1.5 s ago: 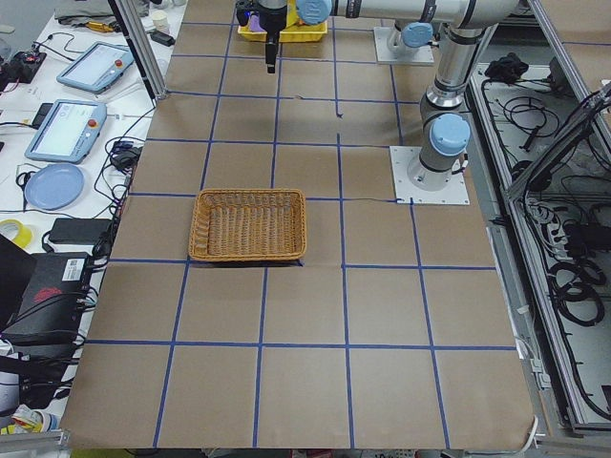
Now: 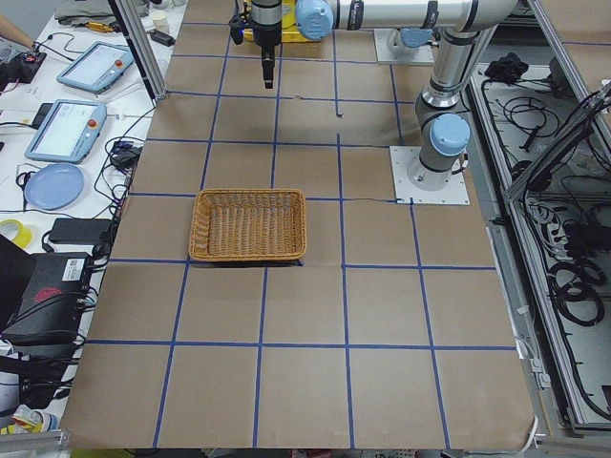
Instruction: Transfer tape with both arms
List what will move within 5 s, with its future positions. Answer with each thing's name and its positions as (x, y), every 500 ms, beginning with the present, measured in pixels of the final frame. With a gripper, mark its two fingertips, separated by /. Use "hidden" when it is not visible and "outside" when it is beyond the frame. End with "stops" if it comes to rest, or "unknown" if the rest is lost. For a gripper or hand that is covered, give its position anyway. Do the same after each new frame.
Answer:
yellow tape roll: (287, 13) (287, 13) (287, 13) (287, 13) (287, 13) (288, 12) (293, 21) (299, 38) (305, 75) (309, 104) (308, 106)
robot's right gripper: outside outside (280, 11)/(275, 0) (291, 23)/(287, 12) (291, 21)/(289, 16) (288, 8)/(287, 6) (287, 12)/(287, 9) (288, 52)/(288, 49) (299, 92)/(300, 89) (308, 112)/(309, 109) (299, 107)/(301, 97)

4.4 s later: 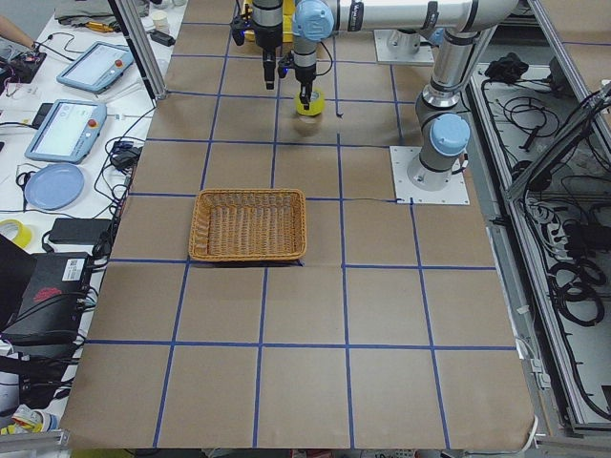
yellow tape roll: (309, 103) (308, 105) (307, 107) (305, 109) (305, 109) (305, 109) (305, 109) (305, 109) (303, 108) (294, 123) (278, 151)
robot's left gripper: (270, 89)/(270, 70) (270, 89)/(270, 70) (277, 90)/(277, 71) (291, 85)/(293, 66) (303, 100)/(305, 82) (305, 115)/(307, 98) (303, 121)/(305, 105) (306, 122)/(306, 111) (307, 118)/(307, 114) (295, 131)/(295, 127) (279, 169)/(279, 164)
robot's right gripper: (307, 109)/(308, 105) (303, 111)/(304, 105) (287, 71)/(290, 58) (283, 27)/(286, 14) (286, 15)/(289, 2) (289, 6)/outside outside stops

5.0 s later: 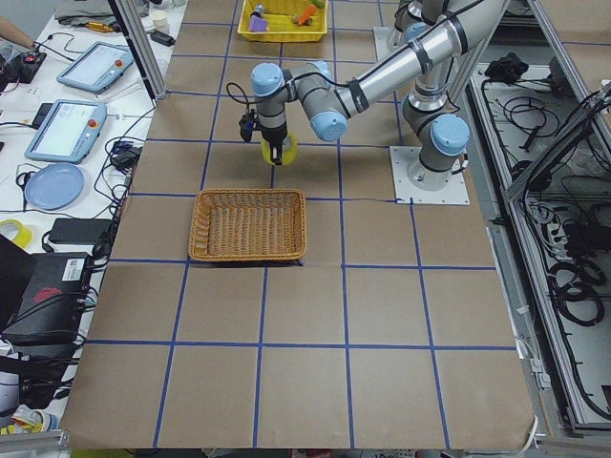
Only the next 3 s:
yellow tape roll: (279, 149) (271, 180) (262, 212) (256, 225) stops
robot's left gripper: (279, 165)/(279, 159) (280, 213)/(281, 207) (260, 237)/(261, 231) (250, 237)/(252, 220) (241, 197)/(245, 172) (255, 129)/(258, 107) (274, 100)/(278, 82)

